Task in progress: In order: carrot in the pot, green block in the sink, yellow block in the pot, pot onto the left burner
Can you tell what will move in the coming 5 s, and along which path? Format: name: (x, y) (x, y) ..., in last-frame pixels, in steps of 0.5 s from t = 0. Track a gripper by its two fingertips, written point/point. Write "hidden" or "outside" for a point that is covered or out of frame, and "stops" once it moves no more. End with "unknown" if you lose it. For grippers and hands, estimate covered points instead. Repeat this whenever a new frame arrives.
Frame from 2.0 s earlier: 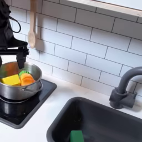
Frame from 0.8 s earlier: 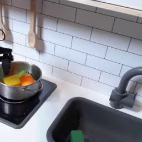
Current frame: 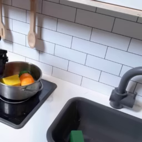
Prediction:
steel pot: (18, 81) (18, 81) (19, 81) (22, 81) (22, 81) (22, 83) (22, 84) (20, 76) (8, 68) (1, 64) (0, 65)
orange toy carrot: (27, 80) (27, 80) (28, 80) (31, 80) (31, 80) (31, 82) (31, 83) (30, 76) (18, 69) hidden hidden
yellow block: (12, 83) (12, 83) (14, 84) (18, 85) (18, 85) (17, 87) (17, 87) (14, 79) (4, 71) hidden hidden
gripper: outside/(1, 71) outside outside/(6, 76) outside/(8, 82) outside/(4, 84) (1, 85)/(2, 85) (2, 85)/(2, 85) outside outside outside outside

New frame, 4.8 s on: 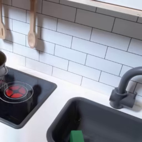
steel pot: (0, 63) (0, 66) (0, 67) (0, 67) (0, 69) stops

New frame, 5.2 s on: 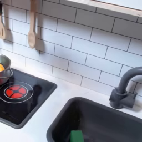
gripper: outside/(3, 7) outside outside outside outside outside outside outside outside outside outside

